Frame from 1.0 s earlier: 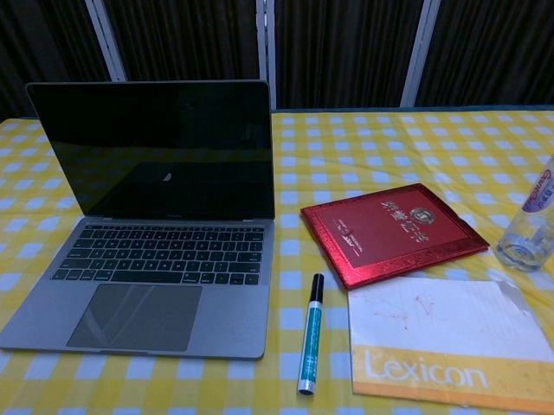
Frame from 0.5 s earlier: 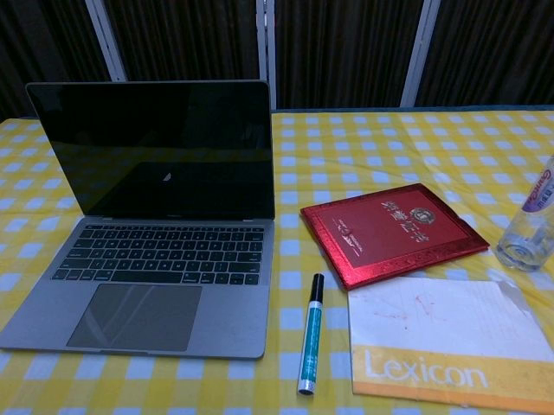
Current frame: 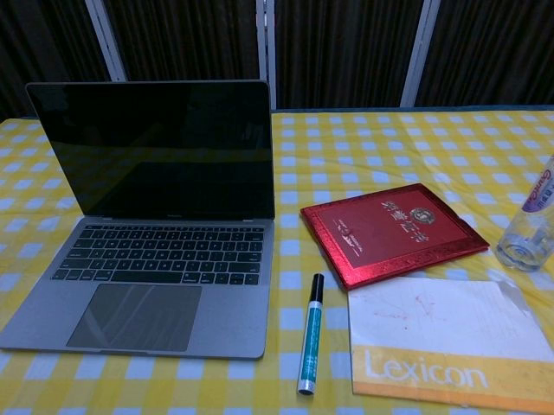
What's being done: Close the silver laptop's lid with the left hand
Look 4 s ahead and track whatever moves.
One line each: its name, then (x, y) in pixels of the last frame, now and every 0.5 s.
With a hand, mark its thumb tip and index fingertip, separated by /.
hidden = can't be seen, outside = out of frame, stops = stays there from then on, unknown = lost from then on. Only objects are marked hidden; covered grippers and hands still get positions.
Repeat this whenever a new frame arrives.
silver laptop: (151, 223) (151, 223) (151, 224) (150, 233) (149, 264) (148, 292) stops
left five-fingered robot hand: outside (79, 67)/(132, 62) (64, 66)/(119, 86) (48, 80)/(109, 105) (34, 131)/(101, 163) (37, 192)/(103, 223) (69, 250)/(125, 281) (82, 281)/(132, 311) (53, 201)/(123, 209)

